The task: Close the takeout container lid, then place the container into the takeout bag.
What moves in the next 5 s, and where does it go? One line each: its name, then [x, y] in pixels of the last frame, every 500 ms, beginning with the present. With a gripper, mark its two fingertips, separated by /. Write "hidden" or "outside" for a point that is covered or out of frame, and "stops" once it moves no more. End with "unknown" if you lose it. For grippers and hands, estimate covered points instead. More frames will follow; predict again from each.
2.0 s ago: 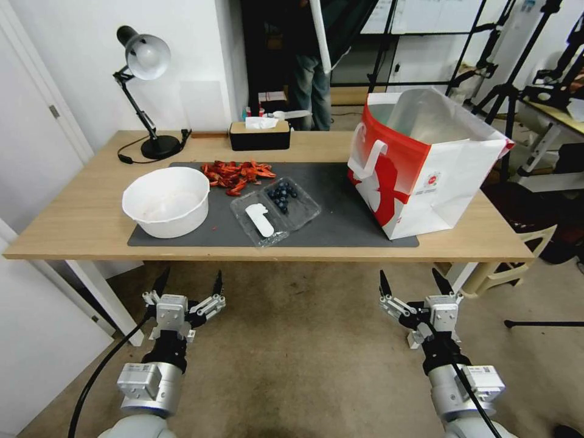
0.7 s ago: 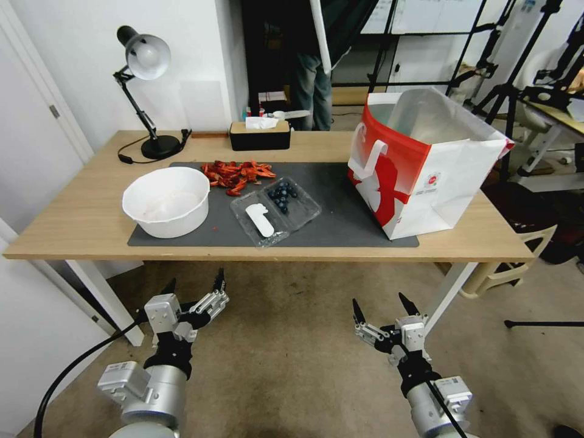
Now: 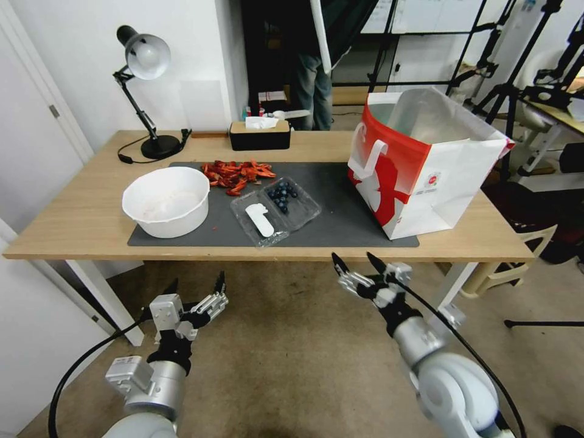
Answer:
clear plastic blueberry container: [276, 211] [276, 211] [276, 211] [275, 211] [275, 210] [273, 208] [268, 208] [262, 207] stops
robot's left gripper: [180, 280]/[224, 272] [170, 283]/[214, 274] [169, 287]/[212, 278] [171, 289]/[212, 278] [171, 290]/[212, 279] [170, 291]/[211, 280] [167, 292]/[210, 281] [165, 293]/[208, 281] [165, 294]/[208, 282] [166, 293]/[209, 281] [171, 290]/[212, 279]
robot's right gripper: [374, 260]/[339, 262] [326, 231]/[299, 228] [300, 236]/[272, 231] [294, 238]/[265, 233] [288, 237]/[260, 232] [273, 234]/[244, 229] [262, 234]/[233, 229] [248, 233]/[217, 229] [248, 240]/[217, 237] [301, 223]/[268, 230] [369, 241]/[330, 251]

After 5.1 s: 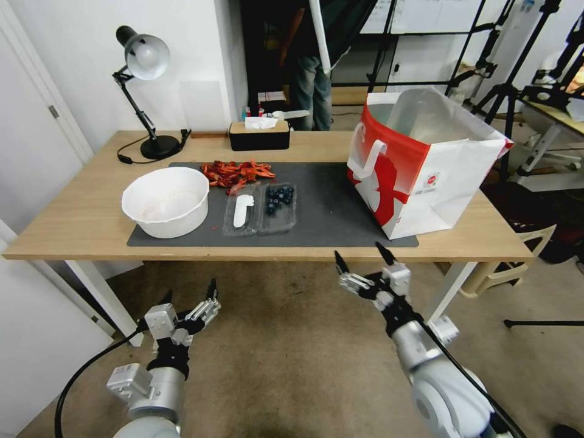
clear plastic blueberry container: [260, 208] [260, 208] [260, 208] [260, 208] [260, 208] [260, 208] [261, 207] [262, 203] [268, 200] [274, 201] [278, 203]
robot's left gripper: [175, 291]/[215, 279] [216, 265]/[234, 241] [240, 237]/[251, 209] [251, 239]/[264, 210] [252, 237]/[266, 209] [252, 239]/[266, 210] [250, 234]/[264, 206] [245, 223]/[265, 199] [243, 209]/[275, 201] [267, 196]/[296, 192] [288, 201]/[307, 182]
robot's right gripper: [377, 245]/[338, 254] [377, 256]/[337, 266] [379, 265]/[338, 273] [388, 266]/[346, 273] [390, 267]/[348, 273] [394, 265]/[353, 271] [394, 266]/[353, 272] [392, 270]/[350, 276] stops

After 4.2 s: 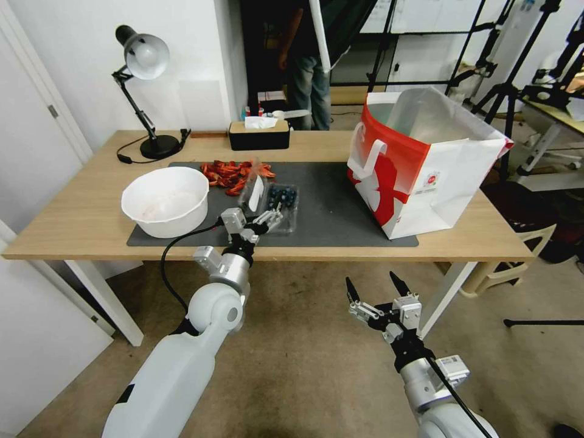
clear plastic blueberry container: [271, 201] [275, 202] [280, 203] [284, 204] [284, 204] [284, 204] [284, 204] [284, 204] [280, 205] [279, 207] [285, 206]
robot's left gripper: [249, 199]/[280, 193] [277, 197]/[304, 190] [287, 210]/[305, 188] [293, 208]/[302, 199] [296, 209]/[296, 209] [292, 212]/[292, 212] [290, 213]/[290, 212] [286, 212]/[286, 212] [285, 211]/[285, 211] [281, 211]/[281, 211] [251, 220]/[251, 220]
robot's right gripper: [389, 273]/[347, 280] [391, 273]/[350, 279] [390, 272]/[348, 279] [388, 249]/[351, 248] [371, 204]/[355, 184] [340, 197]/[321, 176] [314, 201]/[289, 184] [303, 203]/[277, 187] [291, 207]/[274, 196] [289, 206]/[287, 205] [295, 202]/[295, 202]

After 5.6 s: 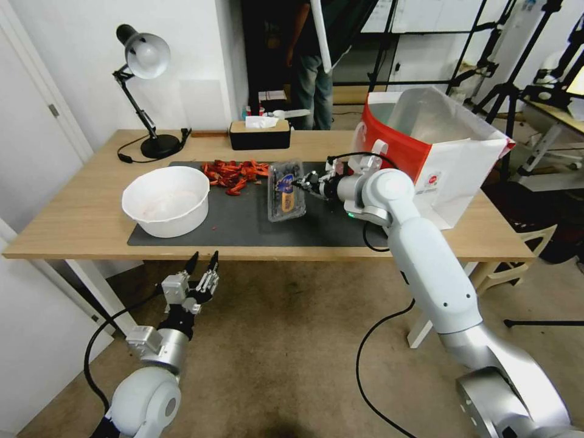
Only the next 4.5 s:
clear plastic blueberry container: [287, 192] [311, 112] [394, 61] [441, 90] [426, 115] hidden hidden hidden hidden hidden
robot's left gripper: [198, 254]/[216, 253] [188, 276]/[224, 274] [189, 277]/[226, 274] [190, 274]/[227, 271] [190, 272]/[227, 268] [193, 271]/[230, 268] [192, 270]/[228, 266] stops
robot's right gripper: [296, 182]/[296, 182] [329, 100]/[328, 100] [424, 46]/[424, 46] [458, 86]/[457, 86] [440, 118]/[435, 114] [451, 121]/[431, 105] [425, 90]/[393, 79] [412, 165]/[372, 175] [423, 229]/[382, 233] unknown

